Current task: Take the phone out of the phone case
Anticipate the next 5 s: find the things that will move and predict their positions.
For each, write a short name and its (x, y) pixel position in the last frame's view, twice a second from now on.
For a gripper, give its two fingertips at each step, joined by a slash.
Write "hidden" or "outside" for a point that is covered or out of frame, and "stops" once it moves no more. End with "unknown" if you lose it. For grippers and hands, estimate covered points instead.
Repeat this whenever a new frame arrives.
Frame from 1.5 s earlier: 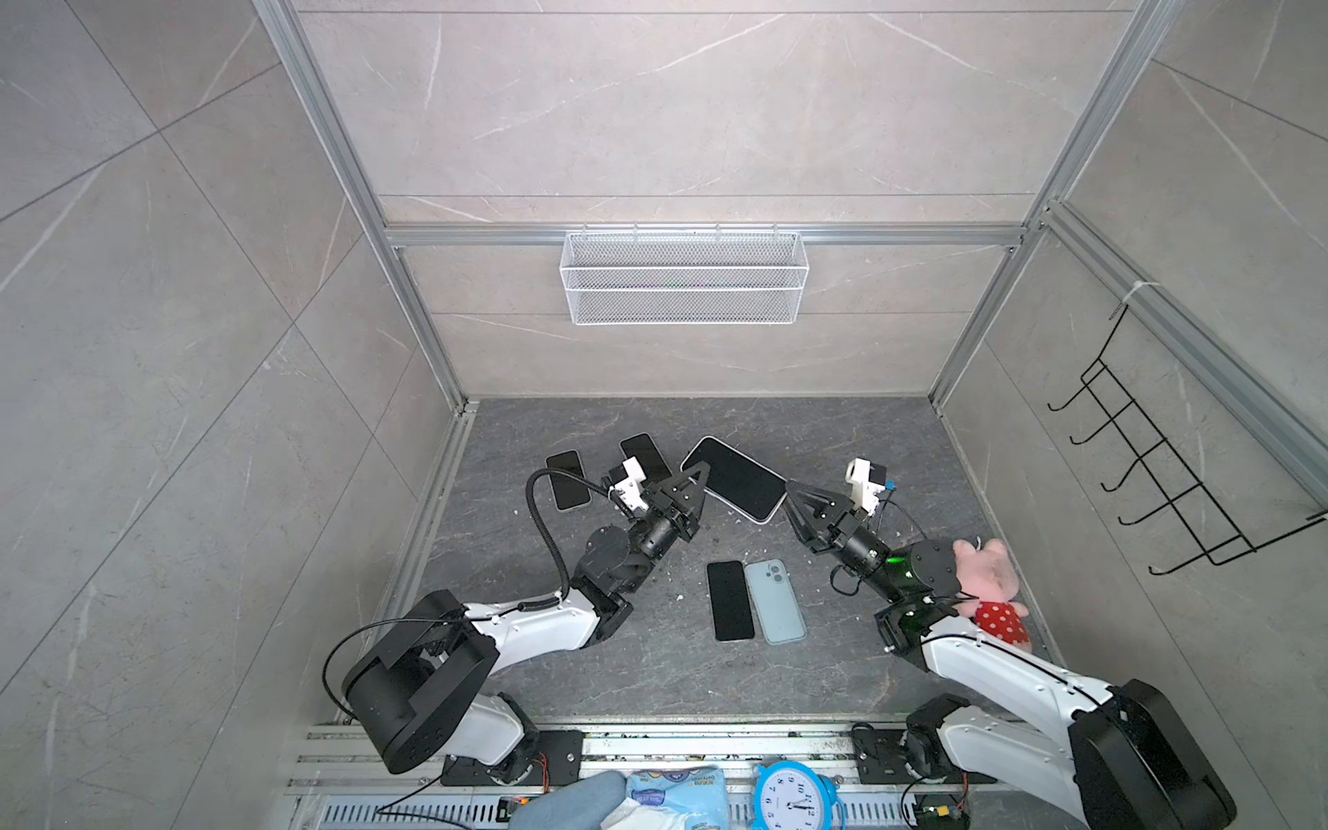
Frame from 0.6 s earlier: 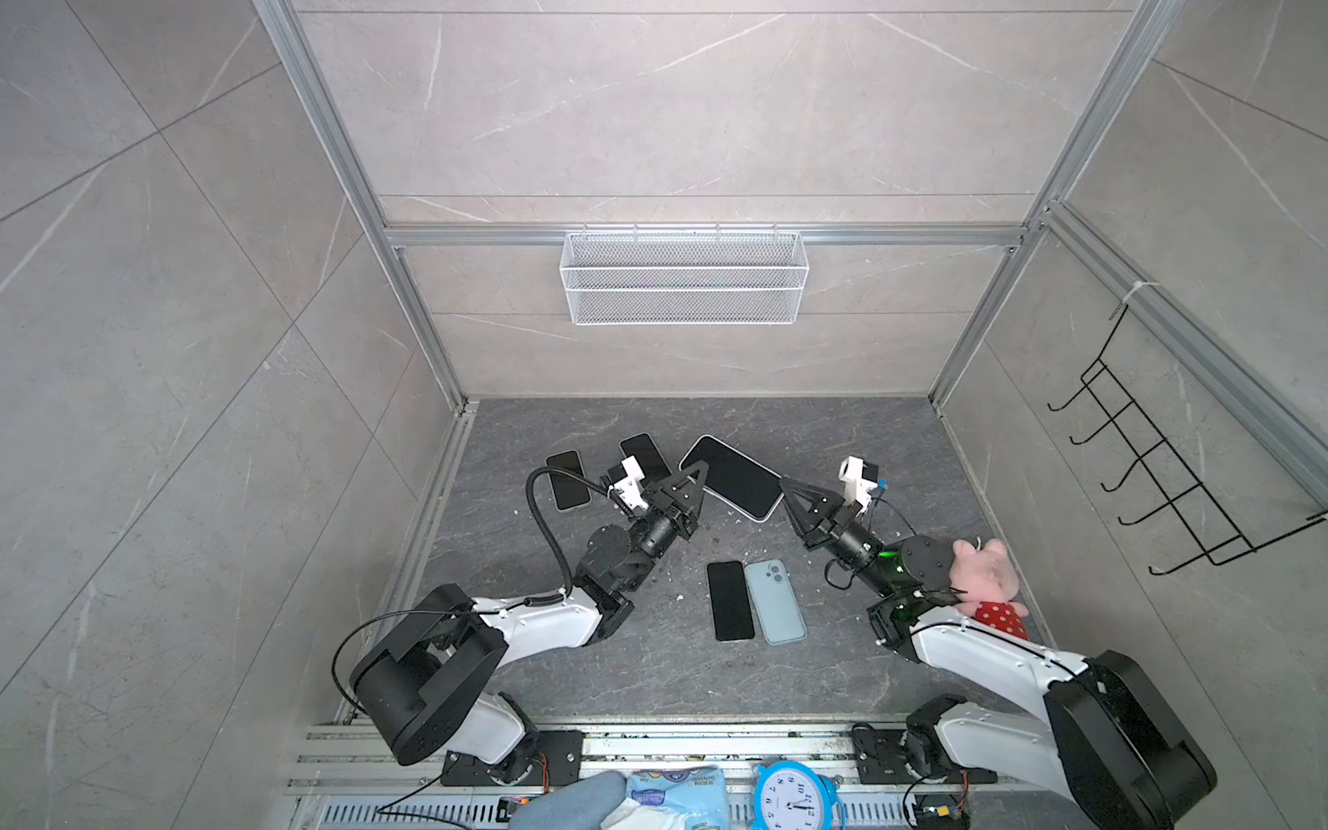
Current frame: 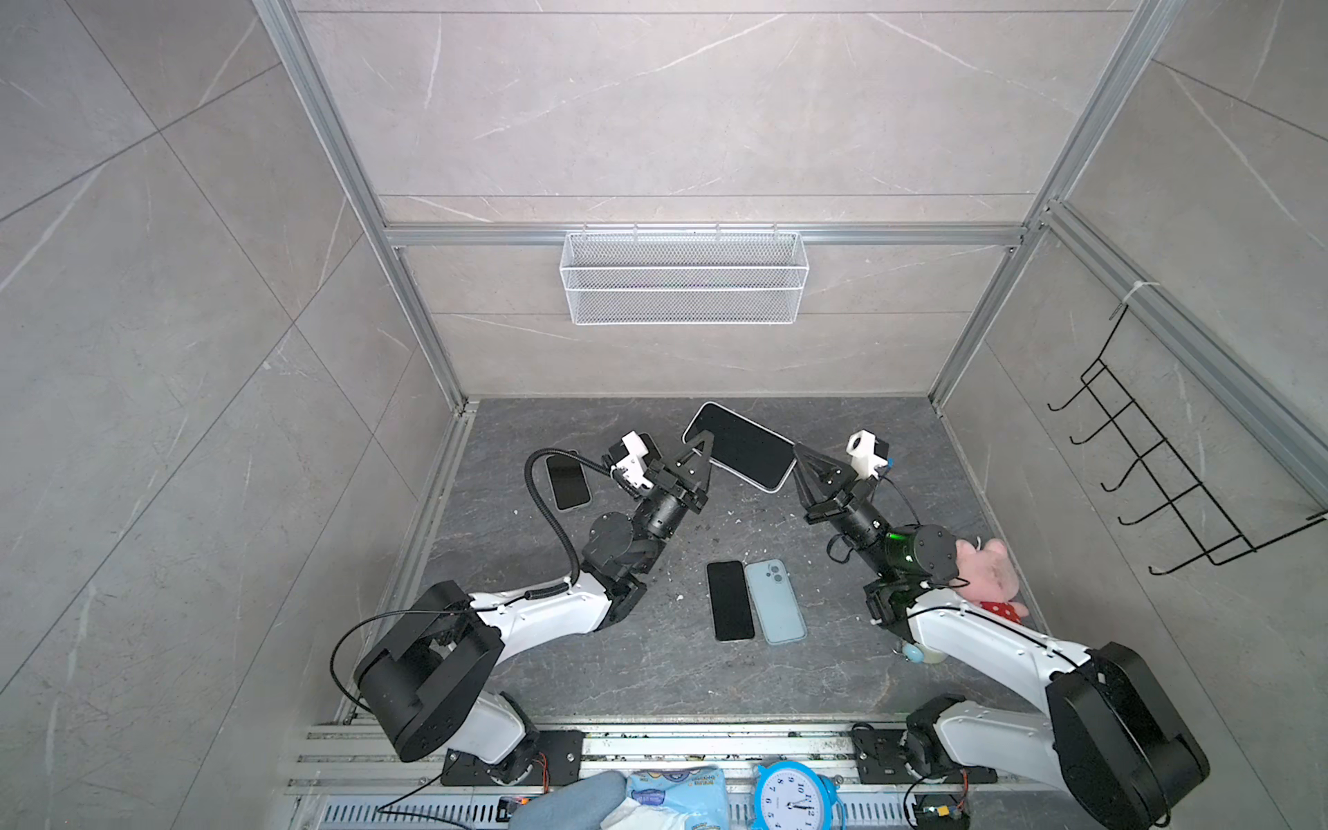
black smartphone: (741, 446) (749, 430) (757, 413) (764, 404) (766, 411) (768, 420) (769, 422) (767, 418) (768, 413) (770, 419) (793, 396)
light blue phone case: (741, 446) (749, 430) (757, 413) (764, 404) (766, 411) (768, 420) (769, 422) (767, 418) (768, 413) (770, 419) (793, 396)
robot's left gripper: (715, 438)/(714, 436) (726, 409)/(725, 407) (732, 401)/(732, 399) (738, 397)/(738, 395) (742, 403)/(741, 401) (744, 409)/(744, 406) (746, 412)/(746, 410) (745, 411)/(745, 409) (744, 403)/(744, 401) (747, 408)/(747, 406) (758, 381)/(757, 380)
robot's right gripper: (794, 447)/(790, 449) (811, 412)/(805, 415) (816, 404)/(809, 406) (821, 403)/(814, 406) (818, 412)/(812, 415) (819, 423)/(810, 427) (819, 430)/(810, 434) (818, 427)/(812, 429) (818, 418)/(806, 423) (819, 425)/(789, 441) (808, 444)/(788, 461)

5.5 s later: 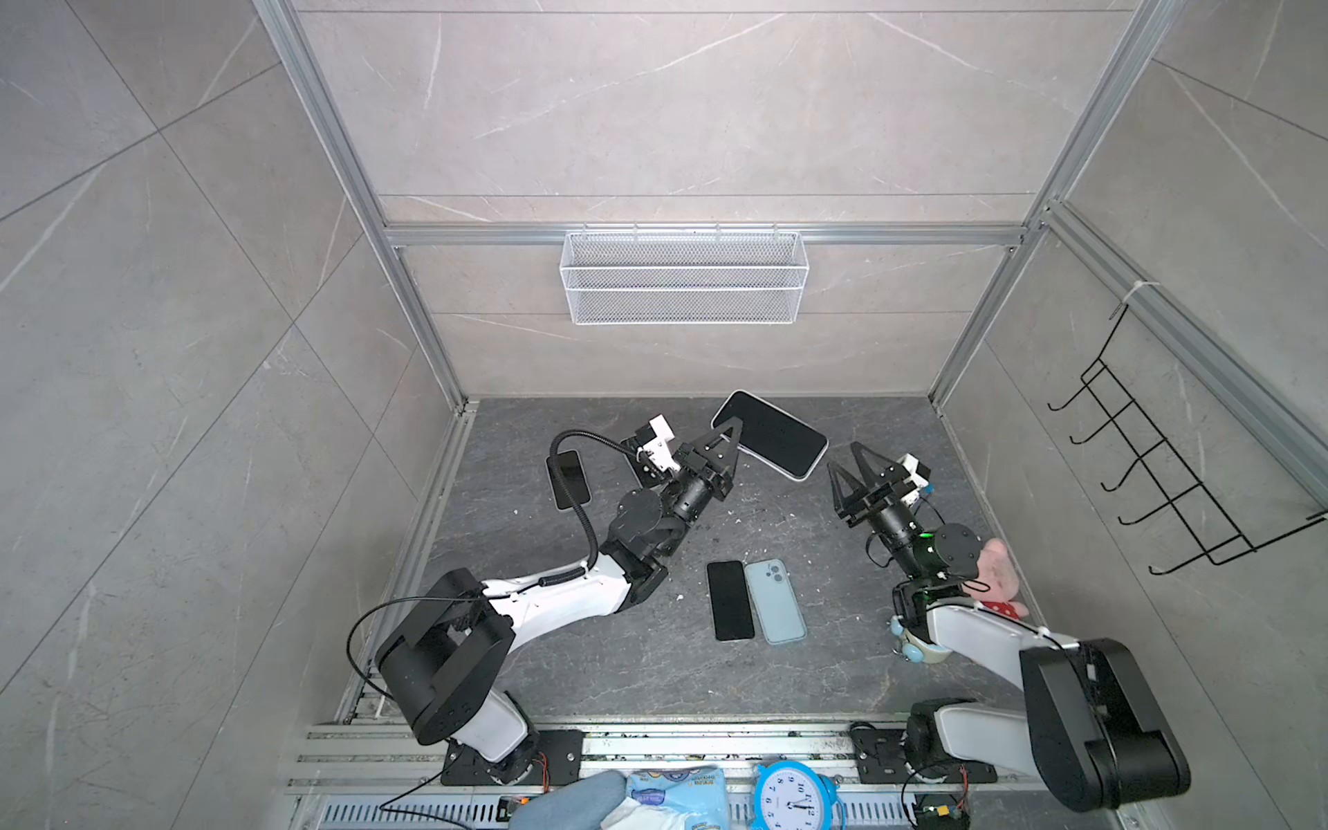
black smartphone: (770, 436) (754, 447) (766, 459) (772, 464) (772, 463) (772, 461) (775, 463) (784, 469) (790, 483) (793, 509) (796, 534)
light blue phone case: (770, 436) (754, 447) (766, 459) (772, 465) (772, 465) (772, 464) (775, 465) (784, 471) (790, 485) (793, 511) (796, 535)
robot's left gripper: (739, 422)/(739, 420) (728, 435)/(727, 433) (741, 449)/(741, 446) (745, 451)/(745, 449) (744, 450)/(744, 448) (746, 450)/(745, 448) (747, 452)/(747, 449) (749, 451)/(749, 449) (764, 462)/(764, 459) (755, 493)/(757, 477) (731, 486)/(759, 476)
robot's right gripper: (852, 444)/(831, 462) (842, 480)/(833, 487) (816, 488)/(811, 498) (814, 486)/(809, 494) (815, 490)/(809, 498) (815, 490)/(809, 498) (814, 489)/(808, 498) (809, 491)/(805, 501) (805, 493)/(803, 500) (811, 516)/(811, 519) (813, 548)/(814, 551)

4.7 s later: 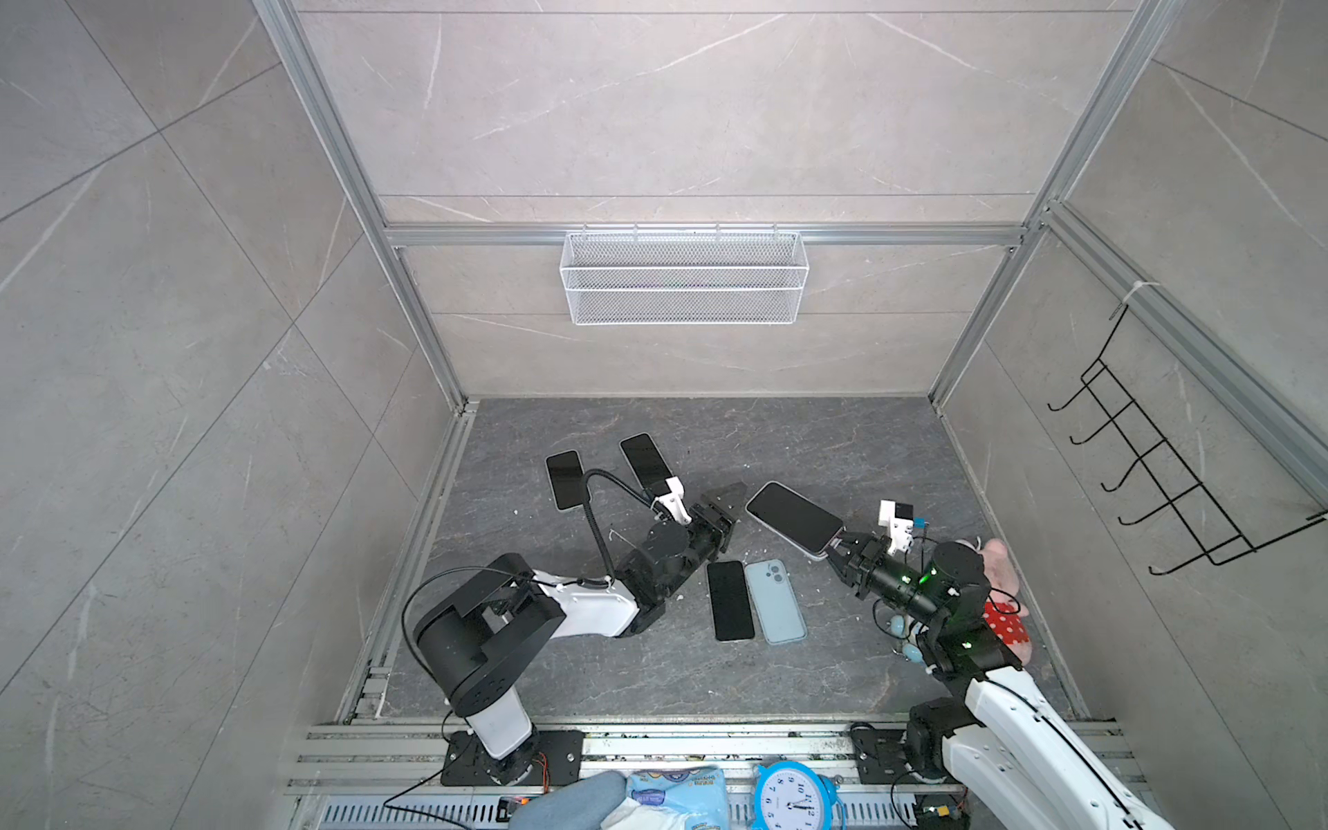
black smartphone: (795, 519) (797, 544) (799, 564) (801, 561) (805, 562) hidden (726, 525) (719, 536) stops
light blue phone case: (795, 521) (797, 545) (799, 564) (801, 561) (803, 562) hidden (795, 529) (782, 523) (767, 519) stops
robot's left gripper: (738, 508)/(745, 486) (767, 483)/(805, 495) (781, 549)/(810, 578) (786, 536)/(813, 563) (796, 538)/(817, 561) (792, 540)/(802, 554) (774, 534)/(775, 537) (718, 535)/(719, 538) (719, 533)/(719, 535) (712, 538)/(713, 562) (697, 498)/(718, 540)
robot's right gripper: (815, 532)/(815, 534) (812, 549)/(813, 553) (812, 549)/(813, 553) (810, 548)/(811, 551) (811, 551)/(812, 554) (805, 553)/(806, 556) (794, 548)/(795, 551) (788, 529)/(789, 532) (777, 532)/(777, 536) (764, 519)/(773, 553) (779, 502)/(804, 530)

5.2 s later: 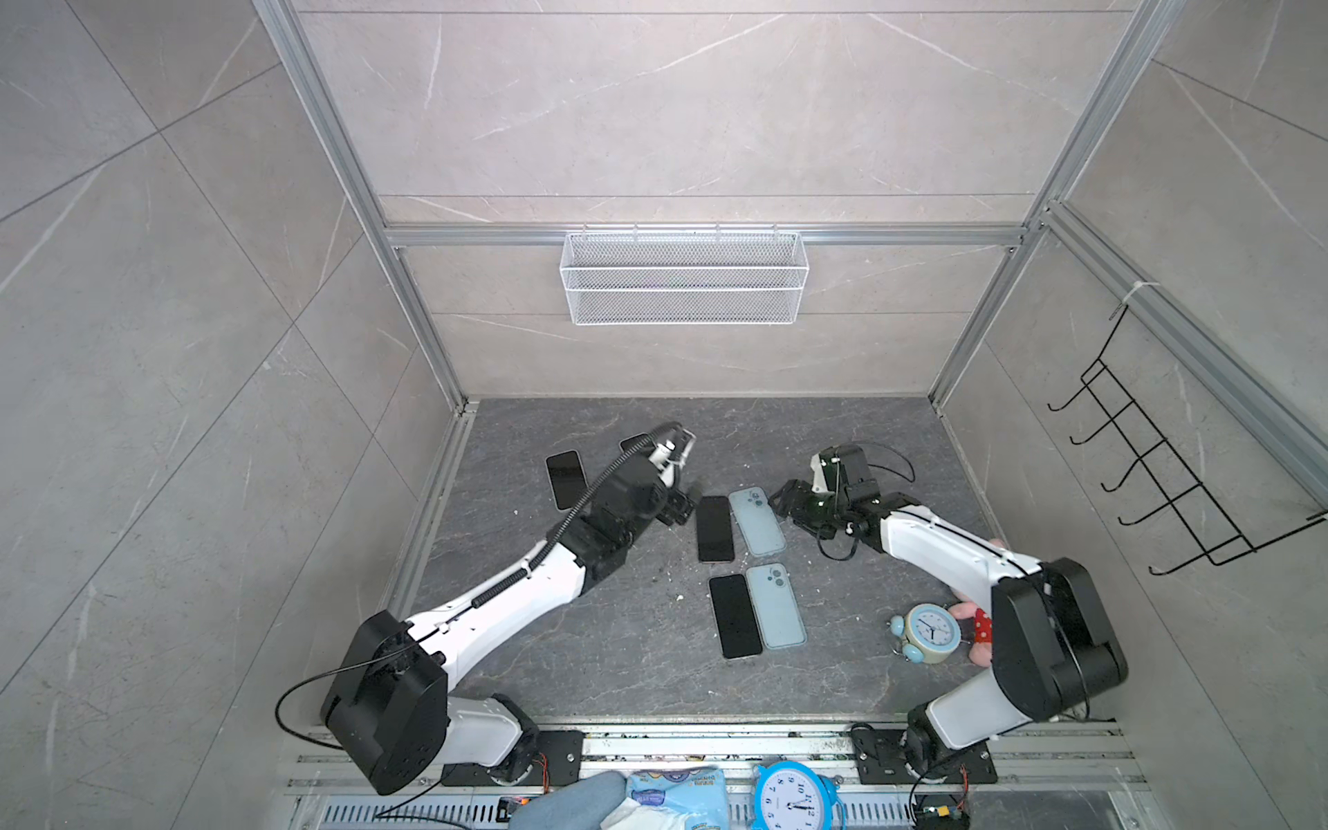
robot's left gripper: (657, 454)/(699, 480) (611, 498)/(654, 496) (618, 473)/(657, 466) (620, 472)/(658, 467) (626, 462)/(663, 456) (627, 459)/(660, 454) (626, 476)/(648, 468) (606, 481)/(640, 468) (591, 472)/(627, 451) (592, 469)/(628, 449) (604, 468)/(637, 447)
robot's right gripper: (770, 501)/(793, 515) (774, 527)/(788, 532) (760, 527)/(780, 534) (751, 521)/(777, 530) (723, 501)/(754, 505) (700, 488)/(728, 494) (653, 493)/(678, 501) (646, 465)/(677, 471) (628, 486)/(664, 481) (628, 490)/(665, 482) (621, 481)/(656, 478)

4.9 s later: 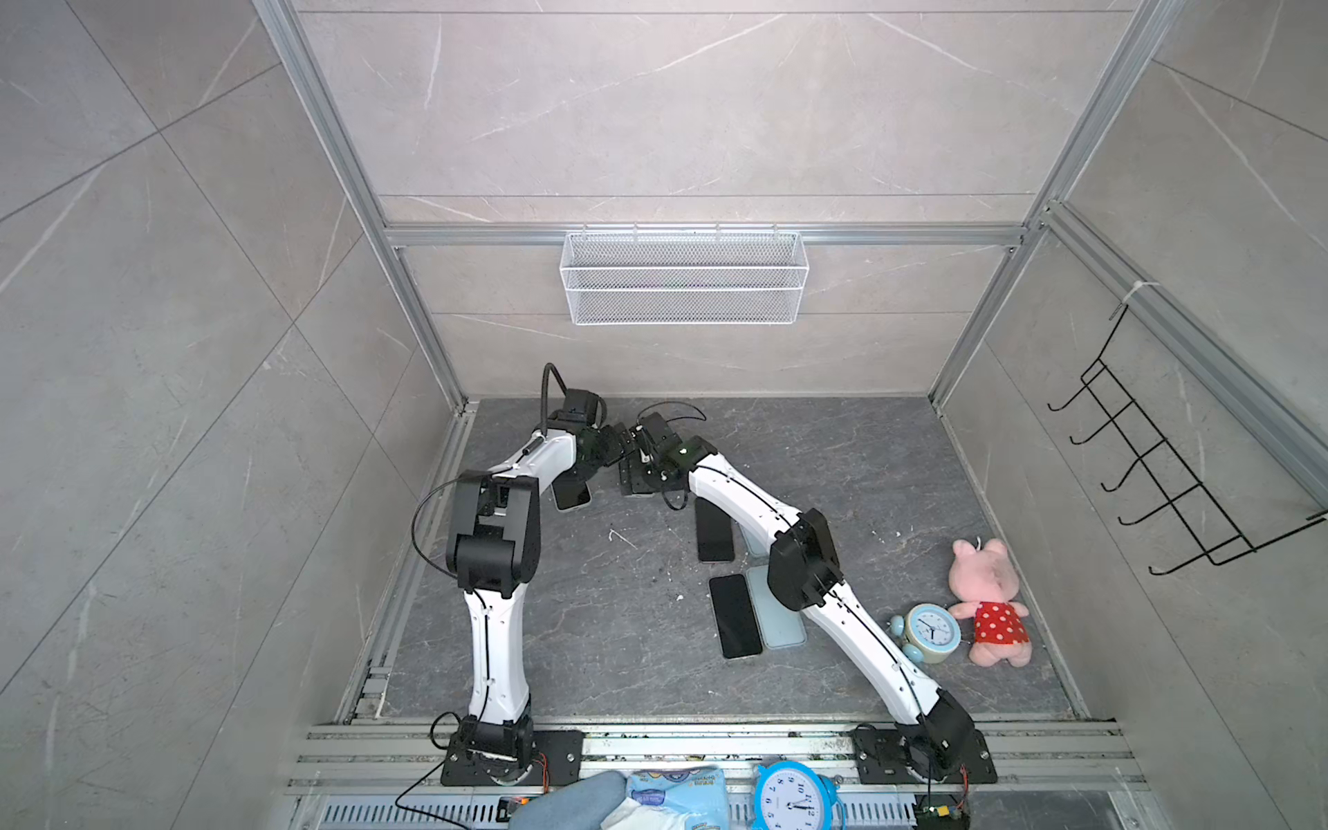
black phone in pale case: (637, 469) (640, 467) (647, 467) (656, 473) (660, 473) (666, 471) stops
robot's left gripper: (600, 469)/(634, 448) (618, 466)/(649, 446) (638, 465)/(664, 443) (642, 479)/(664, 453) (644, 480)/(669, 458) (652, 474)/(671, 451) (657, 477)/(671, 452) stops
robot's right gripper: (621, 483)/(658, 479) (624, 481)/(660, 478) (636, 476)/(666, 477) (653, 467)/(678, 473) (658, 459)/(679, 466) (664, 457)/(678, 461) (666, 456)/(680, 461) (665, 454)/(679, 459) (661, 454)/(677, 458) (654, 461)/(681, 463) (661, 467)/(694, 464)

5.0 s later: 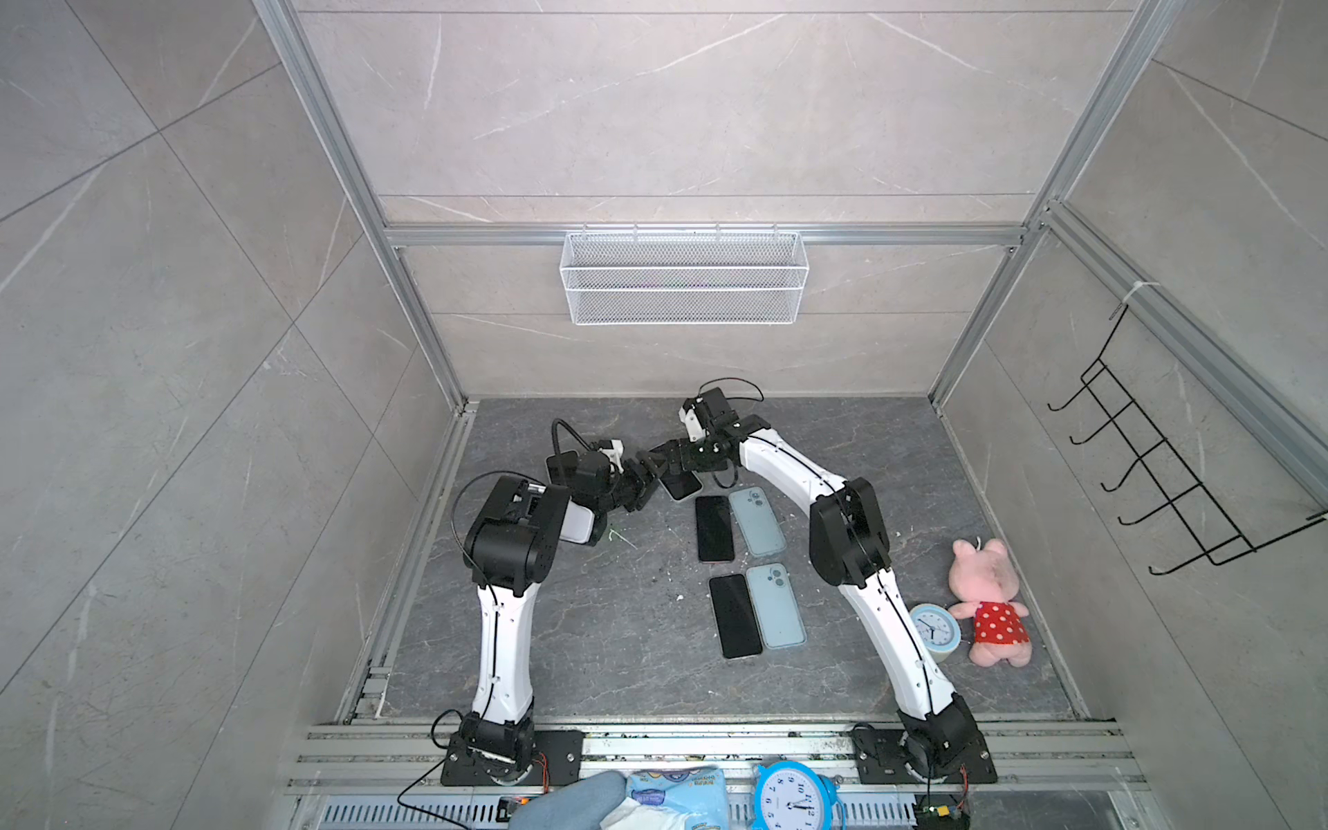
black phone in pale case: (674, 473) (673, 473) (672, 473) hidden hidden hidden hidden (623, 475) (626, 469) (630, 462) (631, 450)
robot's left gripper: (661, 481)/(674, 459) (636, 502)/(657, 474) (619, 517)/(643, 489) (602, 495)/(626, 470) (601, 500)/(628, 473) (605, 496)/(632, 469) (620, 488)/(644, 461) (633, 484)/(651, 456) (640, 480)/(651, 460) (643, 481)/(644, 477) (614, 437)/(614, 434)
robot's right gripper: (661, 467)/(694, 464) (651, 481)/(690, 470) (650, 500)/(688, 483) (648, 515)/(686, 493) (665, 505)/(704, 484) (665, 498)/(703, 481) (668, 498)/(697, 484) (665, 502)/(693, 490) (653, 512)/(679, 502) (655, 518)/(681, 509) (679, 491)/(708, 501)

